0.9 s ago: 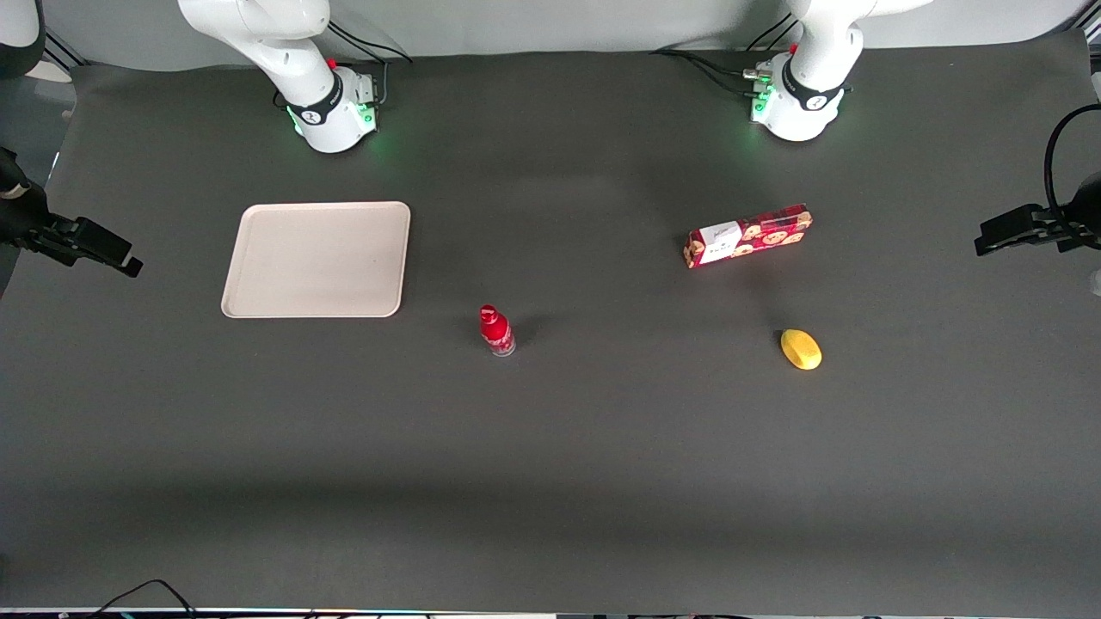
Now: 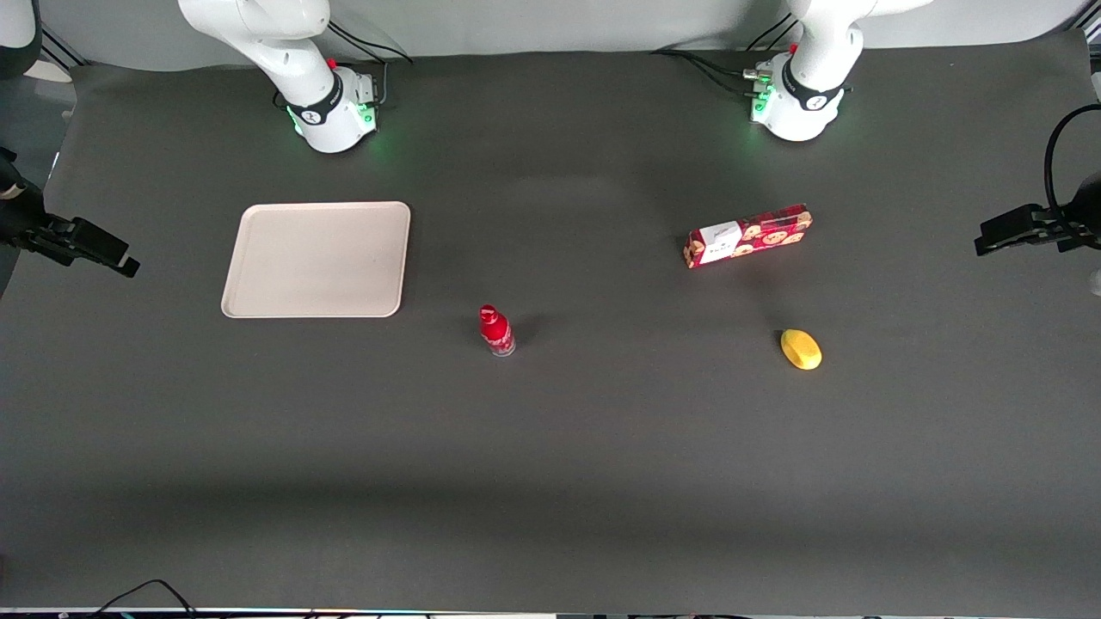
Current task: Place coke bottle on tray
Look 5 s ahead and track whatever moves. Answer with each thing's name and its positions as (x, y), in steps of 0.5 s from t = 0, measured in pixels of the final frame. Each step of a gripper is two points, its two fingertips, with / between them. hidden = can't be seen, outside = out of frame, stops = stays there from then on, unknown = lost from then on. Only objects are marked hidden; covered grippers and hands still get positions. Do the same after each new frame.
red coke bottle: (497, 330) (497, 330) (497, 330) (497, 330) (497, 330) (497, 330) (496, 330) (489, 326) (482, 323) (461, 319) (375, 314)
gripper: (77, 261)/(134, 271) (139, 261)/(202, 261) (312, 229)/(376, 206) (418, 234)/(476, 213) (448, 289)/(501, 271) (467, 318)/(516, 302) (467, 322)/(515, 306) (484, 322)/(503, 315) (484, 322)/(502, 316) (446, 291)/(467, 284) (390, 271)/(414, 265)

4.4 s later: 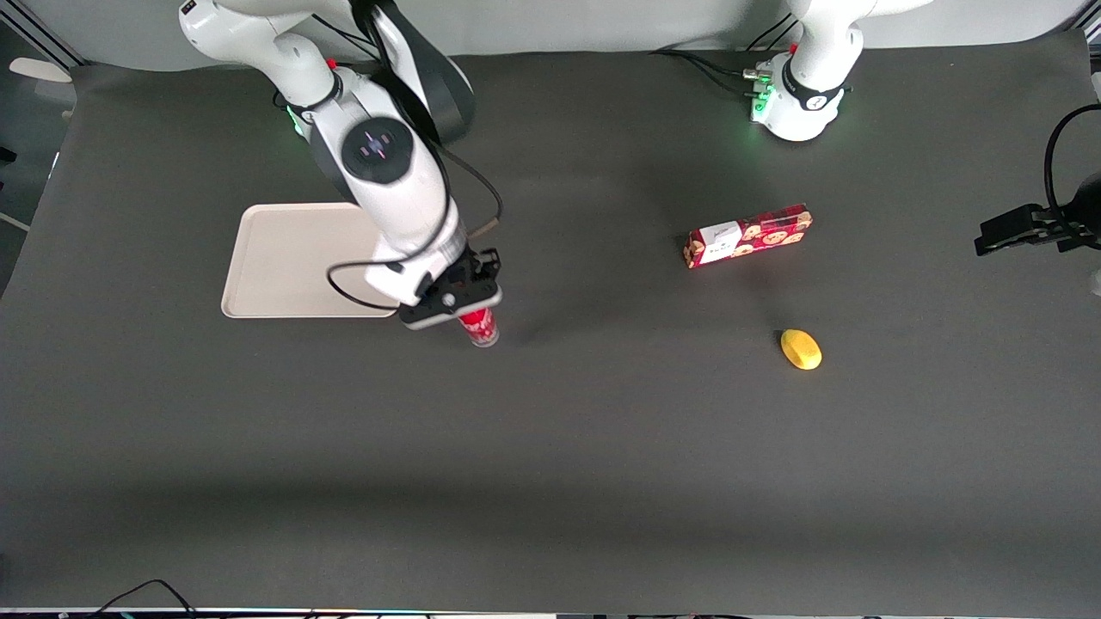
red coke bottle: (477, 320) (390, 315) (304, 311) (218, 306) (225, 292) (236, 284) (236, 277) stops
gripper: (457, 303)/(478, 297) (403, 264)/(427, 258) (255, 296)/(279, 292) (185, 291)/(205, 290) (196, 273)/(213, 273) (211, 271)/(228, 271) (205, 265)/(222, 265) (200, 262)/(224, 263) (183, 262)/(227, 263) (107, 266)/(159, 267) outside/(68, 255)

